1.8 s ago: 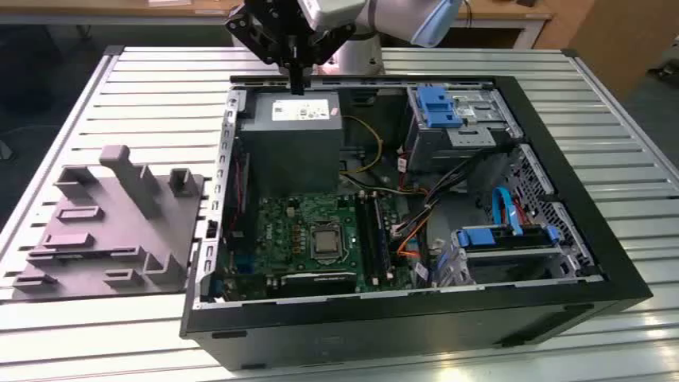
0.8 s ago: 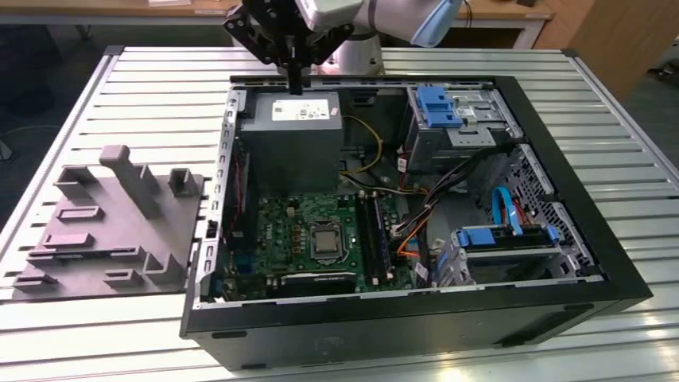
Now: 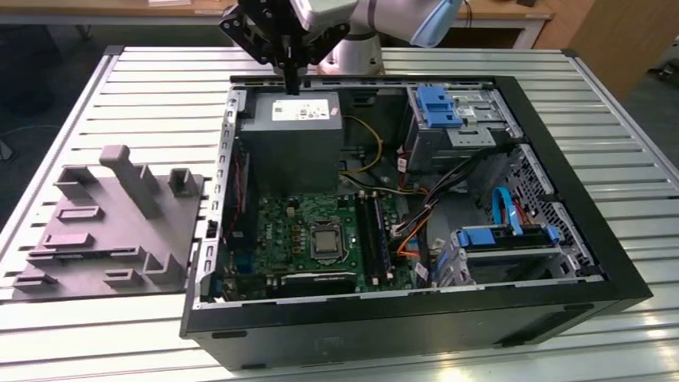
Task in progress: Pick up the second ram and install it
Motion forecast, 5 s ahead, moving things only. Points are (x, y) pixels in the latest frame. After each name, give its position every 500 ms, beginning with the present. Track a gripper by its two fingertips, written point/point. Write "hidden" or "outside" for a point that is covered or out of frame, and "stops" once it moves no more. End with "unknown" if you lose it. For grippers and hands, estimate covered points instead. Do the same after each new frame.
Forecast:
gripper: (296, 99)/(296, 99) (293, 99)/(293, 99) (289, 99)/(289, 99) (286, 100)/(286, 100) (283, 100)/(283, 100) (280, 100)/(280, 100) (274, 100)/(274, 100) (268, 100)/(267, 100) (260, 100)/(260, 100) (252, 101)/(252, 101) (243, 101)/(243, 101)

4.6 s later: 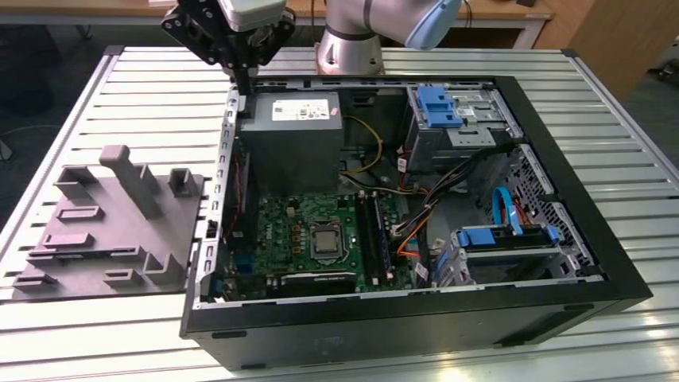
gripper: (250, 101)/(250, 101) (241, 101)/(241, 101) (231, 101)/(231, 101) (221, 102)/(220, 102) (208, 102)/(208, 102) (197, 102)/(197, 102) (184, 103)/(184, 103) (172, 103)/(172, 103) (160, 104)/(160, 104) (147, 105)/(147, 105) (136, 105)/(136, 105)

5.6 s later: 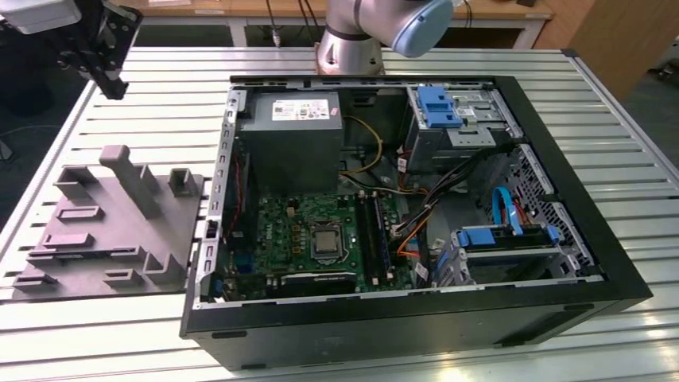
gripper: (123, 106)/(123, 106) (114, 106)/(113, 106) (102, 107)/(102, 107) (96, 109)/(95, 109) (93, 113)/(93, 113) (92, 119)/(92, 119) (90, 125)/(90, 125) (89, 132)/(89, 132) (86, 138)/(86, 138) (84, 144)/(84, 144) (83, 149)/(83, 149)

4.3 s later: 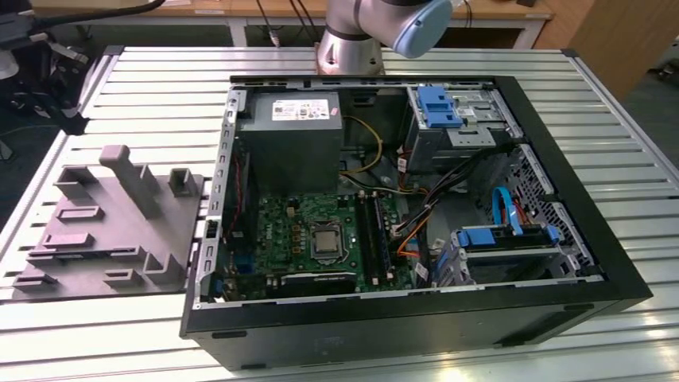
gripper: (85, 141)/(85, 141) (83, 147)/(83, 147) (82, 153)/(82, 153) (80, 159)/(80, 159) (78, 164)/(78, 164) (76, 169)/(76, 169) (74, 174)/(73, 174) (73, 179)/(73, 179) (74, 183)/(74, 183) (75, 188)/(74, 188) (75, 192)/(75, 192)

